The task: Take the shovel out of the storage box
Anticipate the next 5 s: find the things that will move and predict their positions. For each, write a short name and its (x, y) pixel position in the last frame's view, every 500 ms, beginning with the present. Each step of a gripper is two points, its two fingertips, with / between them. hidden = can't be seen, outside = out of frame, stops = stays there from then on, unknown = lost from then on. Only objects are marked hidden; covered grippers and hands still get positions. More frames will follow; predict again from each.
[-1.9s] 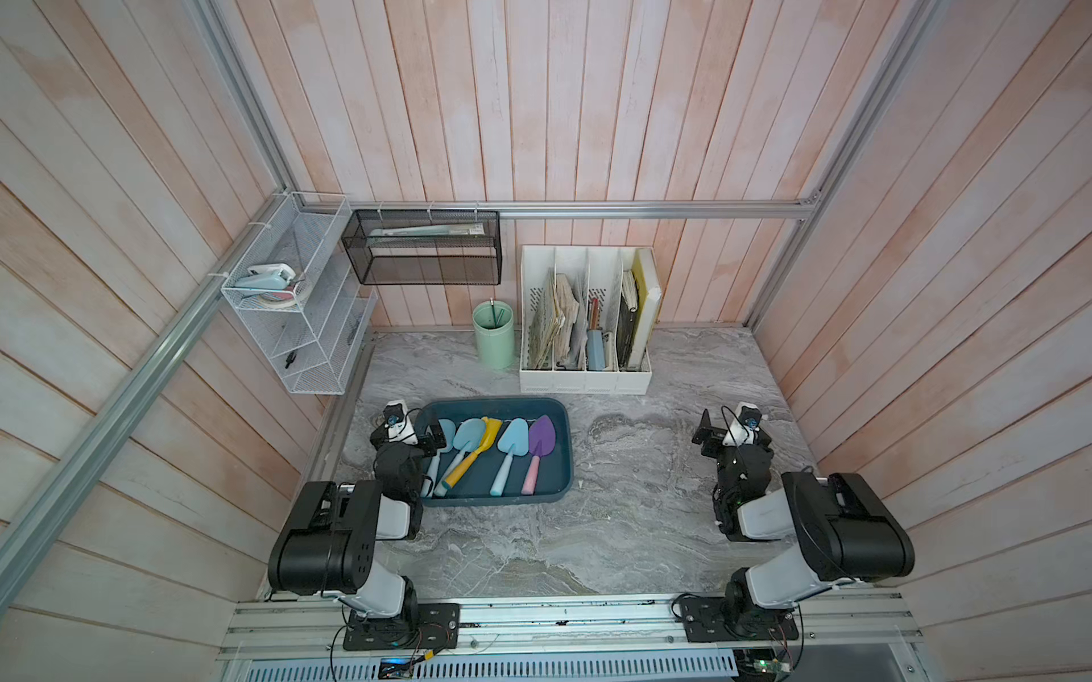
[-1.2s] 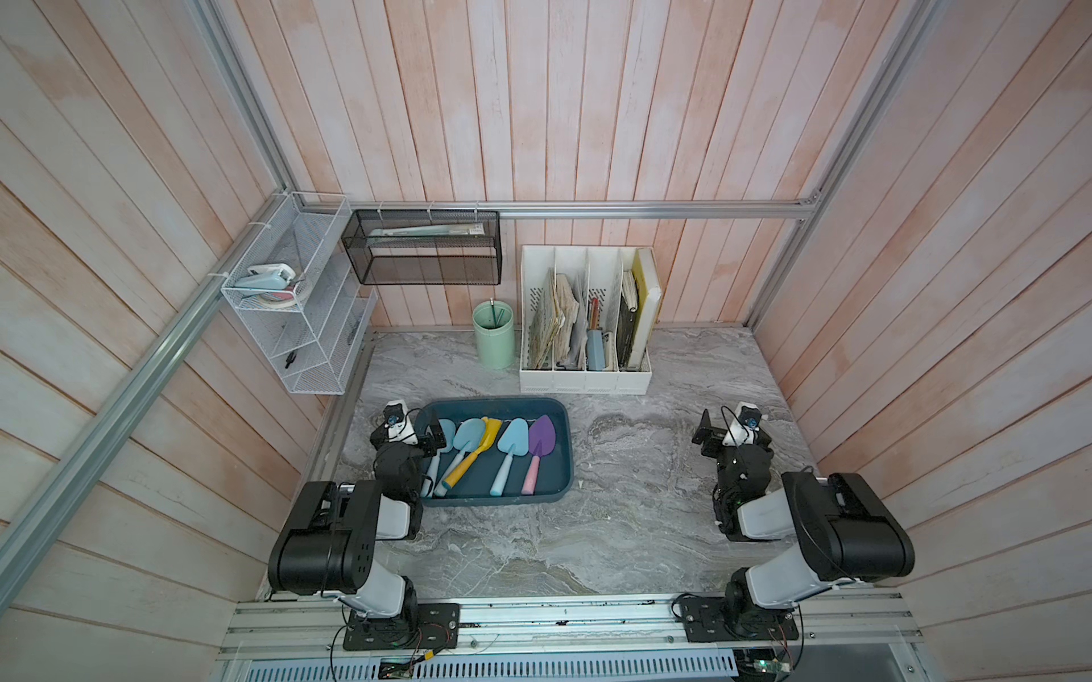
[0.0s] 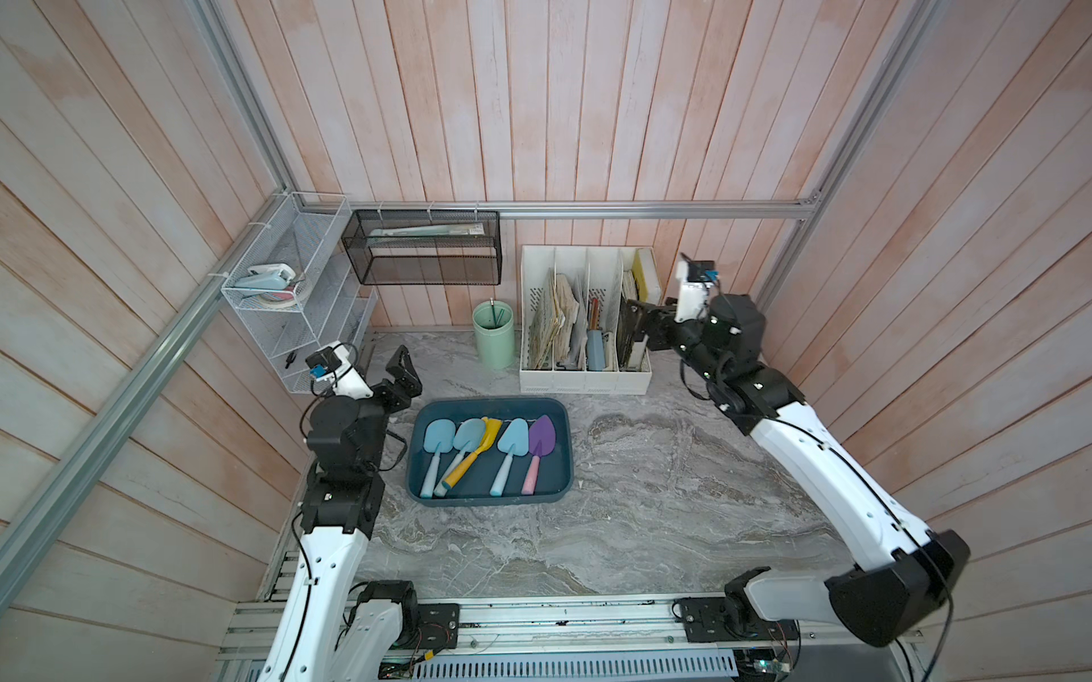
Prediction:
purple shovel with pink handle: (537, 450) (537, 450) (537, 450) (537, 451) (534, 452) (534, 428) (647, 438) (636, 441) stops
robot's left gripper: (363, 366)/(405, 349) (387, 420)/(422, 400) (390, 433)/(424, 412) (391, 439)/(425, 418) (391, 440)/(425, 419) (392, 443)/(426, 422) (392, 442)/(426, 421) (393, 441)/(426, 420) (392, 442)/(425, 421) (375, 437)/(409, 412) (374, 447)/(407, 420)
robot's right gripper: (630, 302)/(667, 301) (542, 430)/(574, 418) (524, 459)/(554, 448) (520, 467)/(546, 458) (535, 470)/(541, 468) (537, 435)/(544, 432) (647, 449)/(655, 449) (628, 459)/(635, 459) (604, 430)/(622, 428) (508, 434)/(526, 428) (484, 465)/(503, 457)

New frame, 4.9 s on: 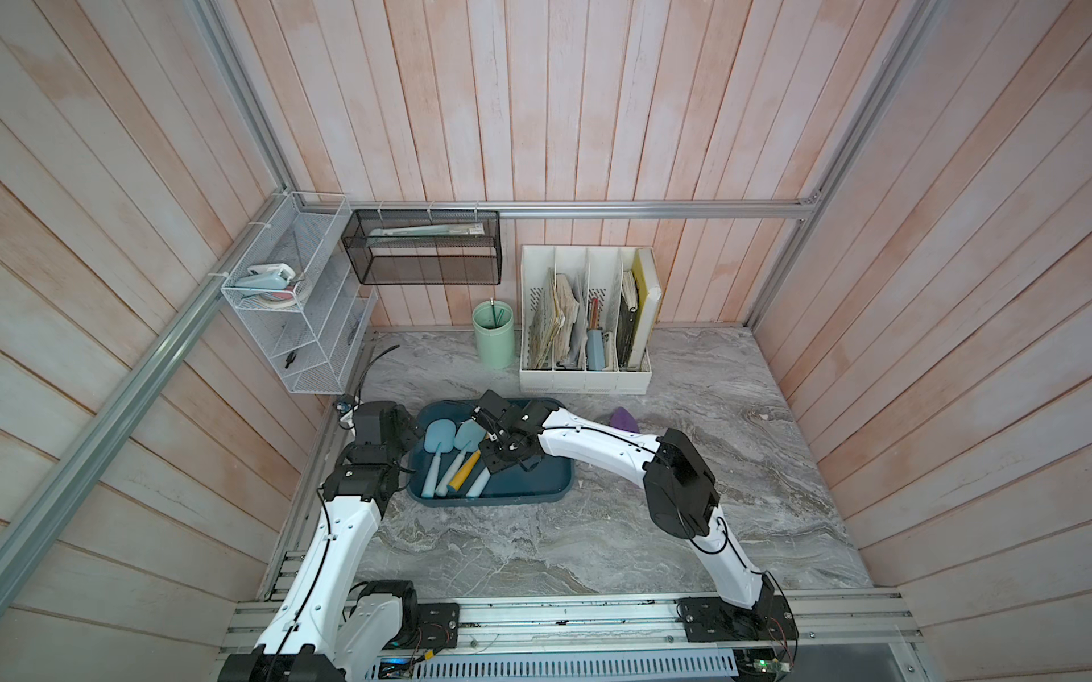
light blue pointed shovel: (493, 457) (509, 462) (526, 466) (531, 467) (533, 467) (534, 467) (534, 467) (534, 467) (534, 467) (534, 467) (531, 477)
robot's left gripper: (374, 444)/(406, 418) (375, 448)/(407, 421) (375, 451)/(407, 424) (376, 453)/(408, 426) (433, 422)/(462, 409) (509, 448)/(533, 460) (543, 444)/(560, 459) (540, 450)/(553, 458) (527, 442)/(544, 449) (533, 450)/(548, 456) (540, 456)/(554, 462)
robot's right gripper: (486, 464)/(504, 455) (472, 468)/(491, 459) (488, 480)/(505, 468) (503, 453)/(532, 440) (528, 427)/(555, 421) (586, 382)/(616, 381) (613, 384)/(644, 385) (631, 383)/(662, 385) stops

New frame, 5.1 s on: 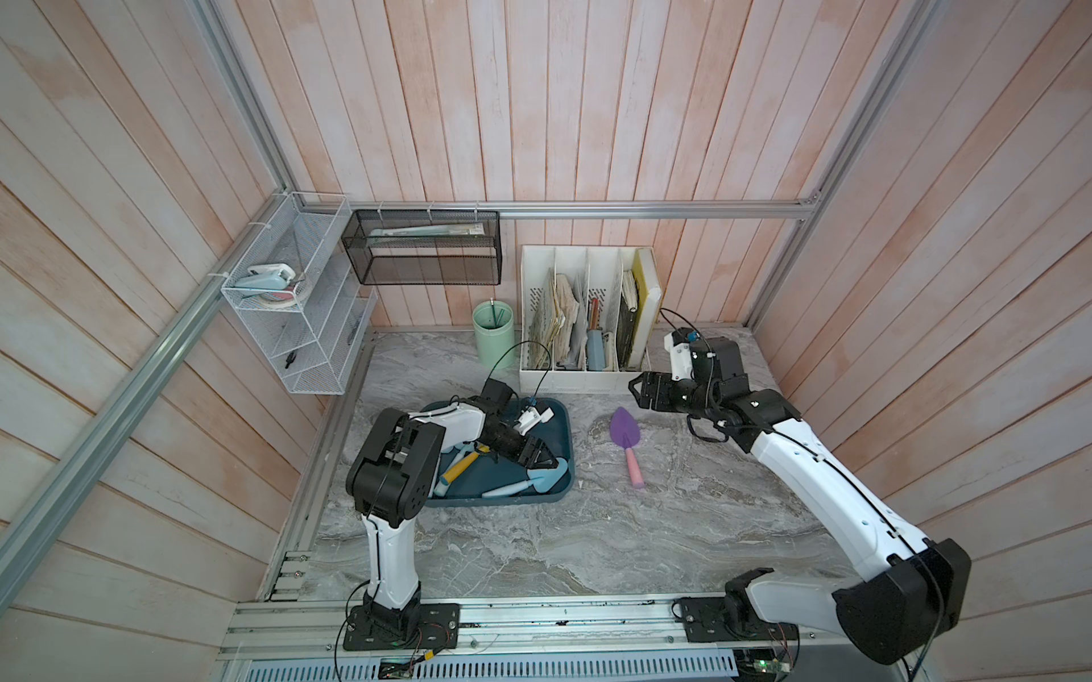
light blue pointed shovel: (531, 479) (528, 483) (526, 487) (524, 491) (524, 491) (524, 491) (523, 494) (520, 484) (550, 468) (604, 455) (656, 442)
robot's left gripper: (544, 460)/(557, 466) (549, 474)/(556, 476) (550, 462)/(550, 462) (469, 365)/(483, 364) (437, 403)/(456, 396) (438, 415)/(457, 407) (441, 423)/(460, 414) (438, 424)/(458, 415) (438, 427)/(457, 417) (439, 430)/(458, 419) (447, 428)/(465, 417)
robot's right gripper: (630, 385)/(661, 387) (628, 387)/(659, 389) (627, 389)/(657, 392) (570, 402)/(588, 387) (508, 469)/(514, 443) (502, 495)/(504, 464) (505, 513)/(505, 482) (494, 490)/(495, 478) (509, 456)/(511, 447) (598, 351)/(606, 345) (662, 408)/(671, 408)

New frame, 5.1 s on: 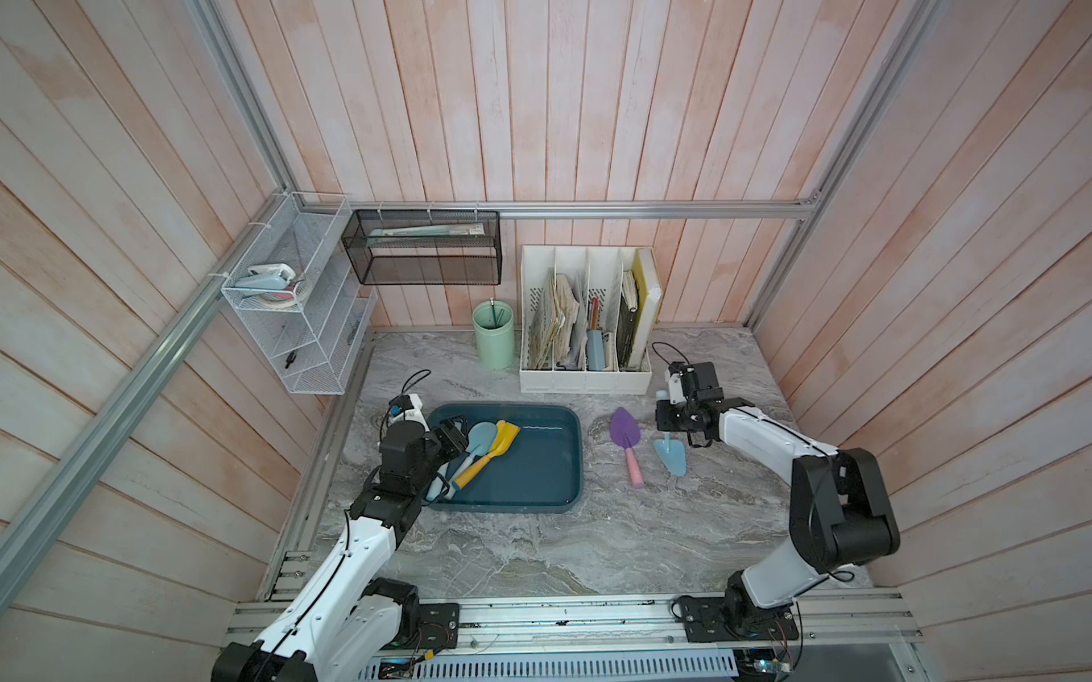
robot's left gripper: (447, 427)/(465, 417) (447, 428)/(465, 418) (441, 427)/(459, 416) (428, 425)/(446, 414) (426, 432)/(445, 421) (426, 438)/(444, 427) (425, 445)/(443, 433) stops
robot's right gripper: (657, 416)/(666, 416) (656, 437)/(668, 438) (625, 364)/(645, 361) (609, 312)/(627, 305) (519, 410)/(537, 408) (488, 460)/(508, 461) (473, 472)/(493, 473) (464, 463)/(485, 466) (464, 473)/(486, 476) (457, 468)/(479, 470) (471, 474)/(488, 473)

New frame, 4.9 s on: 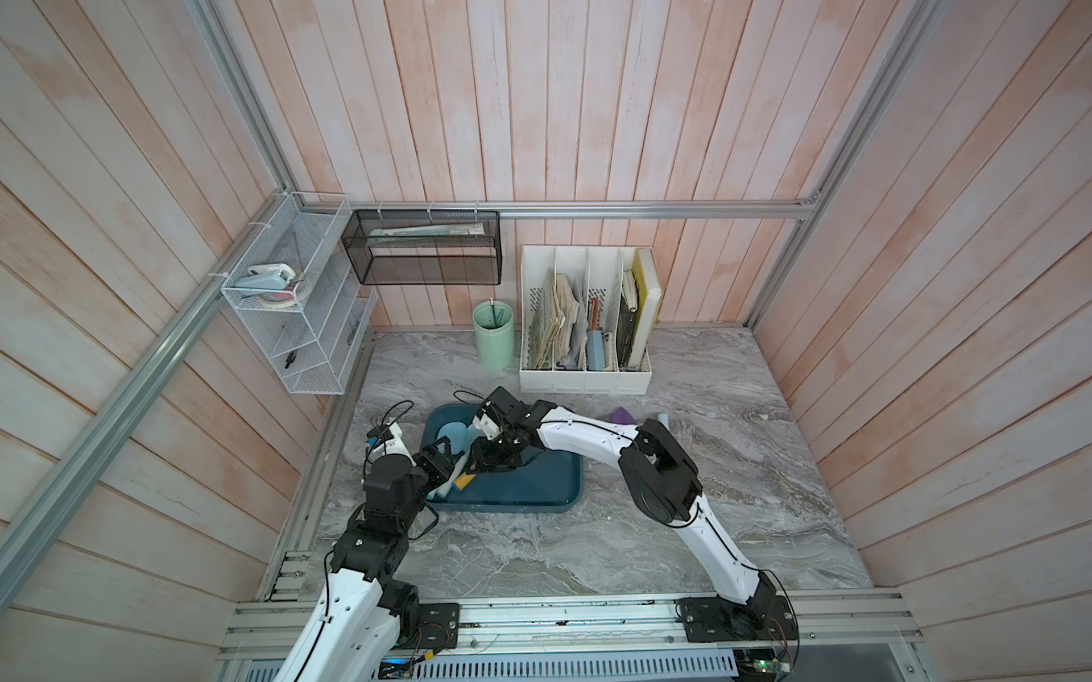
yellow shovel: (488, 455) (488, 454) (488, 454) (490, 452) (488, 453) (491, 455) (499, 436) (543, 429) (544, 452) (554, 456) (553, 455)
robot's left gripper: (429, 451)/(447, 439) (429, 454)/(447, 442) (427, 455)/(446, 443) (462, 451)/(478, 447) (462, 468)/(479, 467) (478, 479)/(490, 480) (493, 466)/(501, 466) (543, 461)/(551, 461) (540, 484)/(548, 483) (544, 470)/(564, 467) (510, 420)/(536, 415)
robot's right gripper: (467, 474)/(485, 473) (493, 471)/(509, 468) (482, 456)/(504, 446) (532, 446)/(555, 440) (559, 431)/(583, 428) (561, 431)/(584, 429) (570, 423)/(594, 422) (577, 427)/(601, 426) (579, 430)/(604, 429) (578, 431)/(603, 430) (571, 426)/(597, 425)

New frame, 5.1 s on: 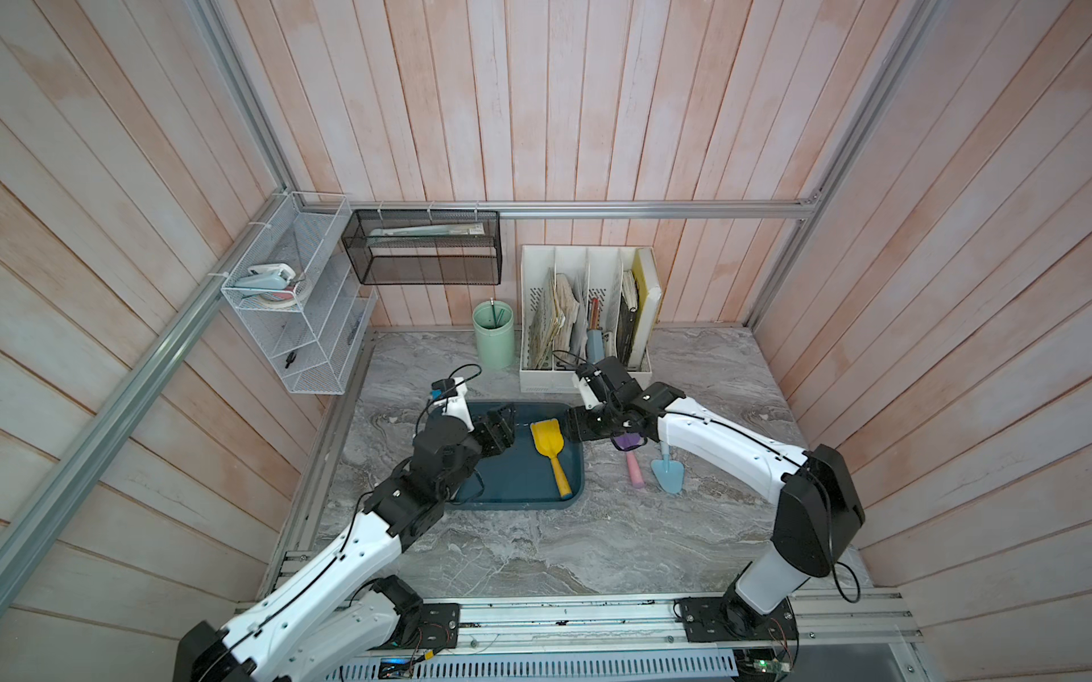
yellow shovel: (553, 455) (554, 457) (561, 457) (552, 457) (676, 397) (716, 439) (705, 456) (704, 455) (705, 454) hidden (705, 454)
robot's left gripper: (486, 414)/(514, 407) (446, 433)/(475, 420) (445, 438)/(474, 425) (445, 441)/(474, 427) (448, 440)/(478, 427) (452, 440)/(481, 427) (456, 442)/(485, 429) (455, 440)/(483, 426) (437, 443)/(462, 425) (412, 455)/(437, 433) (400, 466)/(428, 440)
robot's right gripper: (560, 430)/(586, 426) (543, 463)/(567, 453) (545, 472)/(568, 462) (550, 464)/(556, 461) (667, 368)/(674, 370) (707, 444)/(713, 447) (698, 461)/(707, 465) (702, 435)/(722, 443) (612, 365)/(633, 366) (504, 416)/(523, 412) (464, 449)/(484, 440)

